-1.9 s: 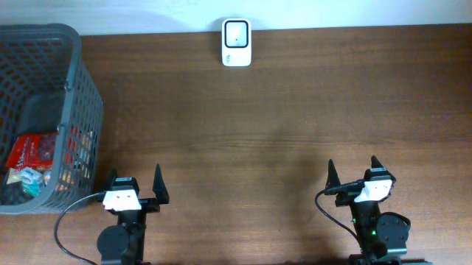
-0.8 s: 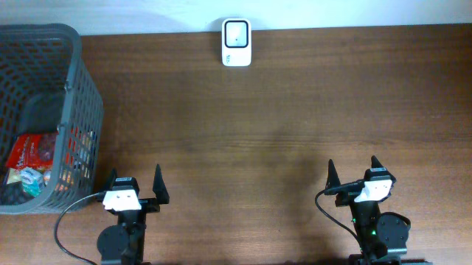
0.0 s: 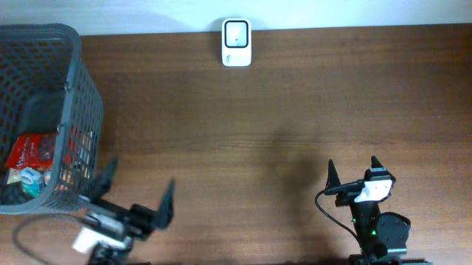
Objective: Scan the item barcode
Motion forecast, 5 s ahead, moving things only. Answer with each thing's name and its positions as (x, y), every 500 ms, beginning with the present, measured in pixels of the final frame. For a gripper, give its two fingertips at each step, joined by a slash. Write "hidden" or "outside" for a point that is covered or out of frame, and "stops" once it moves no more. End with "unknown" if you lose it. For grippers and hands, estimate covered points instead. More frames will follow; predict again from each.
red snack bag: (34, 151) hidden (34, 151) (34, 151) (30, 107) (138, 64) (260, 102) (264, 111) stops
left gripper: (116, 157)/(173, 178) (92, 63)/(146, 92) outside outside (24, 94)/(40, 101) (130, 60)/(143, 67) (256, 96)/(268, 99) (104, 62)/(133, 74) (9, 81)/(38, 94) (31, 140)/(47, 144) (35, 140)/(47, 143)

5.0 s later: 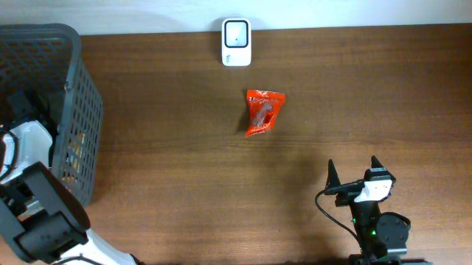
red snack bag: (264, 111) (264, 111) (264, 111) (266, 110) (284, 112) stops
yellow snack bag: (41, 160) (21, 110) (231, 105) (234, 117) (255, 123) (260, 124) stops
small orange tissue pack: (58, 179) (60, 184) (60, 184) (60, 184) (60, 184) (60, 184) (60, 184) (60, 184) hidden hidden (184, 61)
left gripper: (35, 140)/(47, 143) (4, 121)/(16, 127) (220, 99)/(232, 105) (219, 105)/(234, 109) (169, 60)/(205, 64) outside (28, 180)/(46, 177) (29, 174)/(48, 170) (35, 176)/(50, 175) (111, 111)/(123, 118) (214, 78)/(225, 89)

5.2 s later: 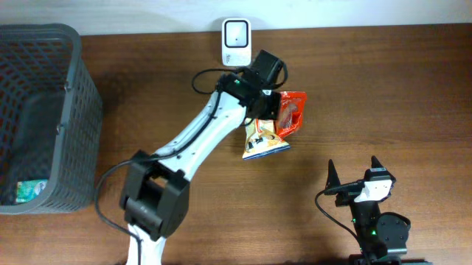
small teal tissue pack: (31, 190) (31, 190) (31, 190) hidden hidden hidden (83, 32) hidden (231, 121) stops
left gripper: (263, 105)/(274, 112) (225, 72)/(252, 81) (0, 92)/(21, 99) (26, 160)/(46, 162) (25, 157)/(41, 159) (33, 131)/(46, 134) (103, 51)/(118, 61) (229, 107)/(245, 113) (201, 79)/(229, 88) (193, 85)/(222, 92) (186, 90)/(215, 96)

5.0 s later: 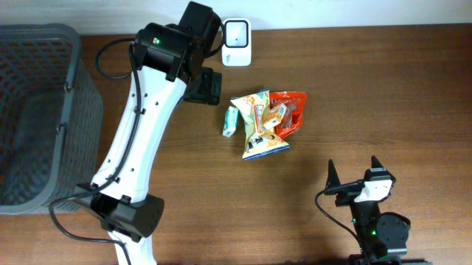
small teal tissue pack: (231, 121) (231, 121) (231, 121) (231, 121) (231, 121) (231, 121) (239, 108) (260, 71) (257, 38) hidden hidden
left gripper: (186, 90)/(215, 96) (186, 90)/(215, 96) (171, 85)/(201, 88) (148, 79)/(179, 79) (140, 78)/(171, 77) stops
right gripper: (330, 159)/(374, 155) (323, 162)/(364, 153) (306, 158)/(339, 138) (290, 135)/(312, 114) (258, 113)/(268, 96) (225, 117)/(233, 105) (235, 111)/(242, 105) (260, 73)/(259, 66) (255, 41)/(256, 33) (233, 34)/(244, 32) outside

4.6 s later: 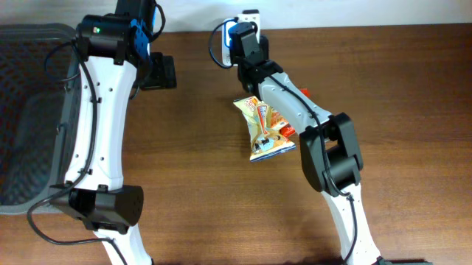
small orange tissue pack: (280, 116) (280, 116) (280, 116) (280, 116) (280, 116) (282, 100) (302, 102) (328, 113) (337, 118) (322, 113) (311, 106)
right gripper: (235, 35)/(245, 32) outside outside (296, 87)/(299, 68) (280, 105)/(293, 101) (283, 96)/(289, 92) (301, 97)/(307, 93) (322, 106)/(331, 103) (333, 104)/(352, 108) (326, 99)/(348, 106) (314, 112)/(311, 102)

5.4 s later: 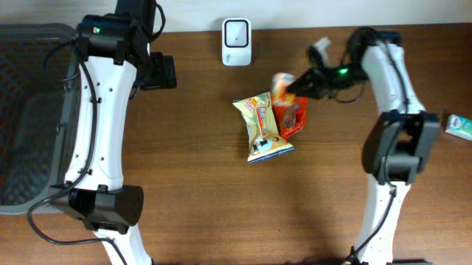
red snack bag: (290, 113) (290, 112) (294, 111) (294, 111) (294, 111) (294, 111) (298, 115) (309, 125) (317, 136) (320, 149) (311, 130)
small orange tissue pack: (282, 88) (259, 95) hidden hidden (448, 108) (437, 122) (441, 125) stops
right gripper: (288, 92)/(287, 87) (258, 84)/(259, 79) (230, 26)/(240, 24) (347, 26)/(360, 22) (447, 107)/(451, 100) (446, 107)/(449, 102) (426, 87)/(442, 94) (353, 102)/(372, 105) (306, 121)/(325, 121) (312, 146)/(325, 146) (308, 130)/(319, 130)

